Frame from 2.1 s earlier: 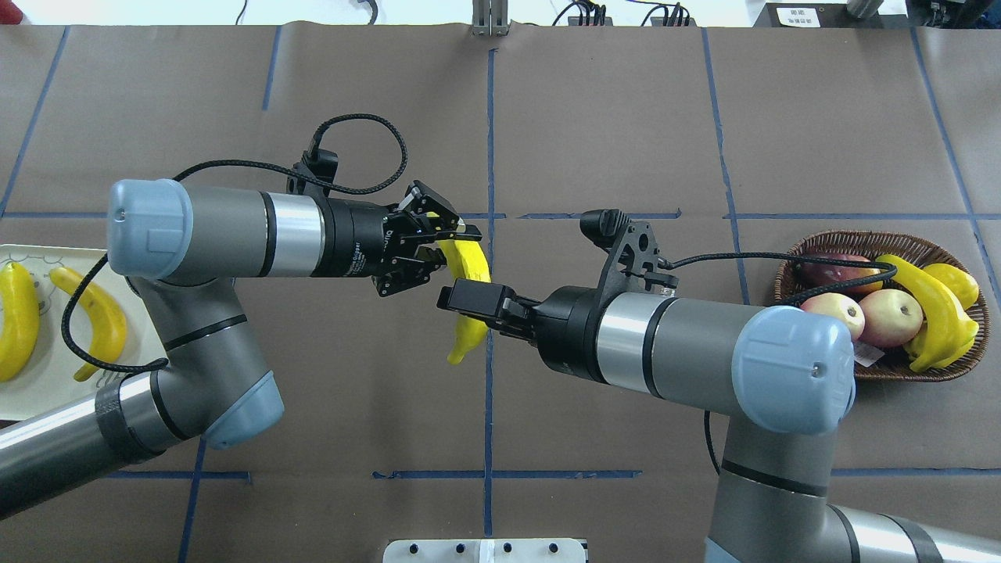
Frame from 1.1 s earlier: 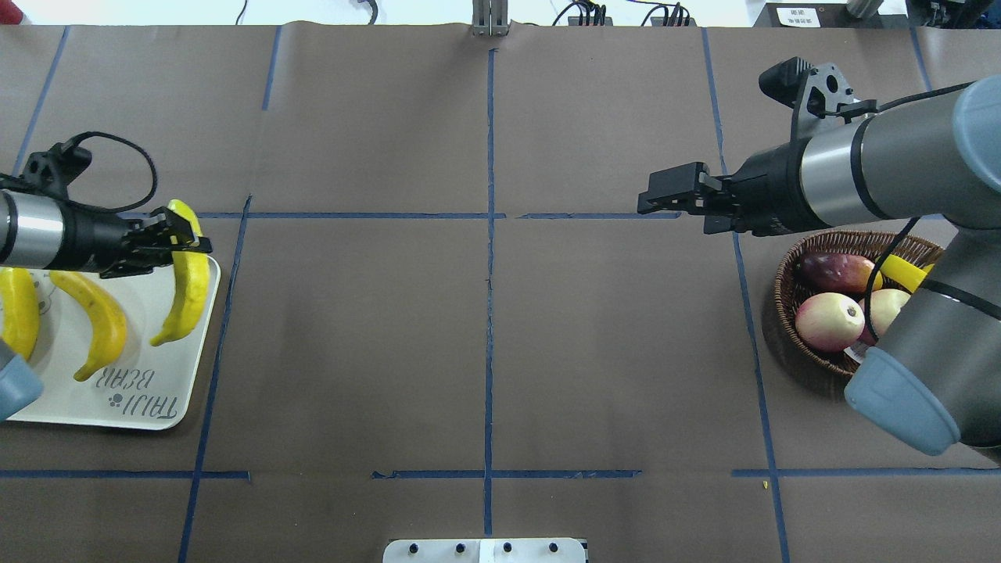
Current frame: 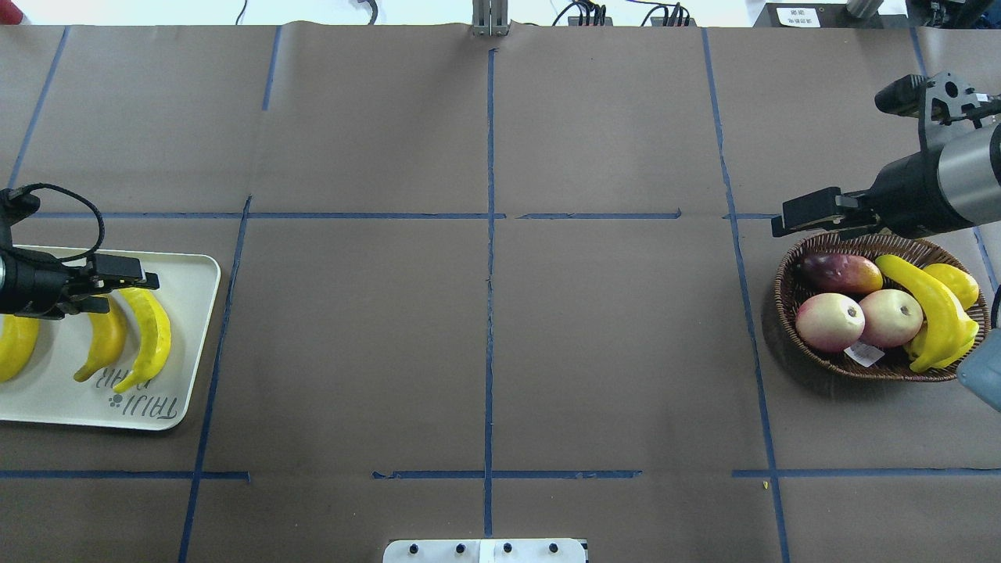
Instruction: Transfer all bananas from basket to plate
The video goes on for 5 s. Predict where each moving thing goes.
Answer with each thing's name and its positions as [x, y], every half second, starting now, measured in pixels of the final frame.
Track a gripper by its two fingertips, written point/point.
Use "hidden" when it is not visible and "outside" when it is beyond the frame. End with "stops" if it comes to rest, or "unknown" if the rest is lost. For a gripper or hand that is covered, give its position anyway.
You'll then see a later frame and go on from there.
thick yellow banana: [934, 308] [934, 308] [934, 308] [934, 308] [934, 308] [932, 307] [858, 275] [780, 242] [689, 222] [543, 274] [497, 296]
robot's left gripper: [109, 305]/[156, 283] [150, 288]/[199, 264] [169, 276]/[220, 251] [179, 273]/[229, 247] [184, 272]/[234, 247] [193, 266]/[243, 241] [197, 260]/[247, 235] [208, 253]/[257, 228] [236, 239]/[283, 207] [320, 221]/[362, 172] [413, 253]/[455, 200]
robot's right gripper: [777, 230]/[839, 233] [881, 284]/[942, 275] [923, 321]/[981, 323] [921, 320]/[977, 328] [914, 314]/[967, 322] [923, 313]/[947, 316] [949, 279]/[972, 282] [867, 222]/[888, 226] [679, 227]/[699, 236] [521, 284]/[546, 291] [477, 316]/[503, 320]

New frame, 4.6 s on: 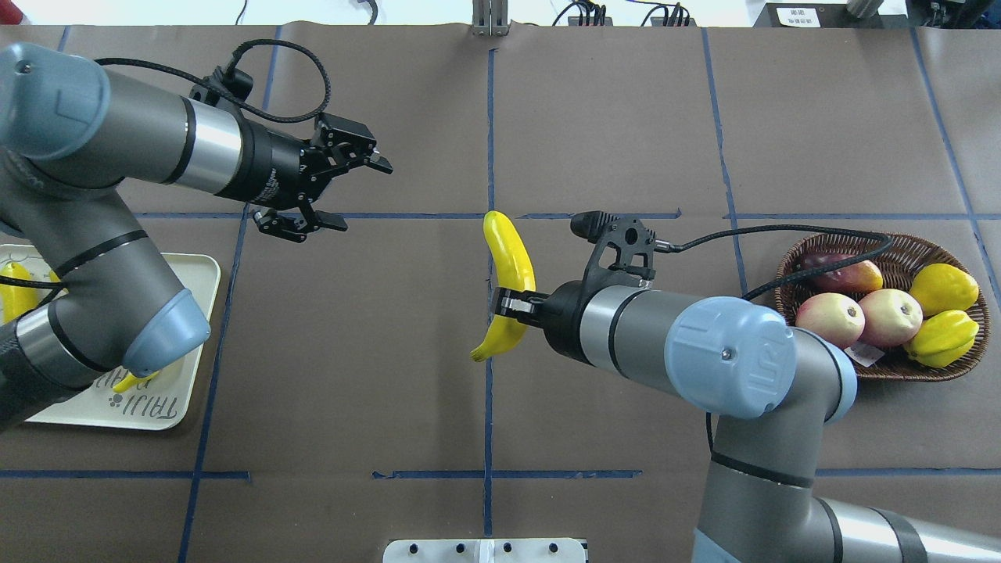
thick yellow banana: [510, 286] [493, 299] [487, 304] [482, 308] [465, 302] [442, 289] [362, 276] [181, 289] [72, 317] [65, 337] [59, 357]
robot's left gripper: [344, 223]/[386, 172] [425, 262]/[467, 211] [440, 284]/[483, 234] [457, 296]/[497, 250] [466, 266]/[482, 247] [455, 257]/[471, 238] [370, 239]/[387, 223] [182, 260]/[200, 250] [53, 283]/[74, 277] [32, 283]/[53, 277] [10, 287]/[63, 273]
robot's right gripper: [499, 298]/[525, 303] [475, 317]/[502, 321] [468, 315]/[494, 320] [465, 318]/[492, 323] [460, 321]/[494, 327] [445, 320]/[511, 331] [485, 280]/[549, 296] [604, 226]/[664, 240] [629, 218]/[688, 231] [631, 218]/[690, 230] [638, 217]/[697, 230]

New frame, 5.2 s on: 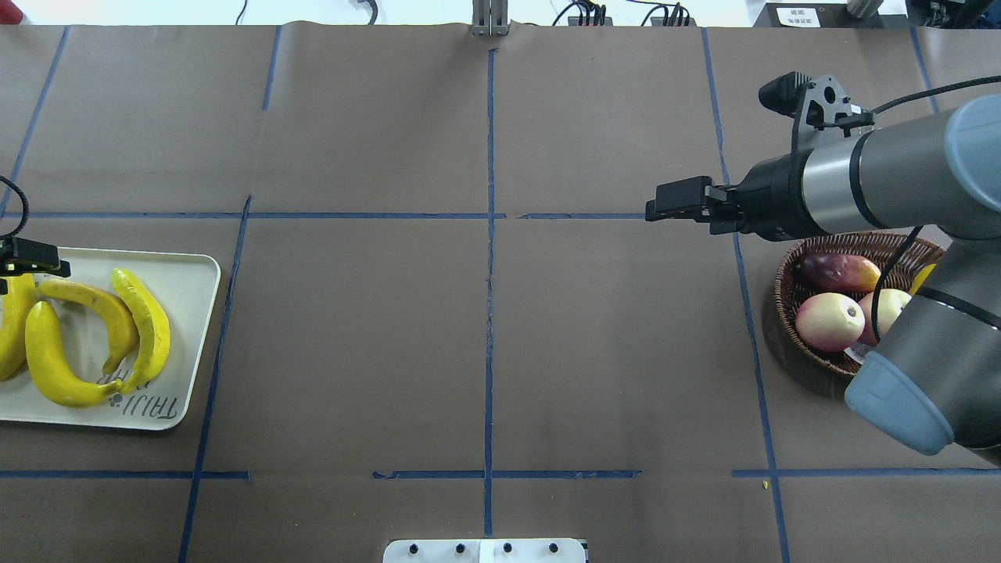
robot's left gripper: [6, 286]/[64, 271] [2, 272]/[60, 259] outside outside outside outside outside stops
robot's right gripper: [648, 212]/[707, 225] [748, 179]/[805, 185] [929, 167]/[988, 155] outside outside outside outside outside outside stops

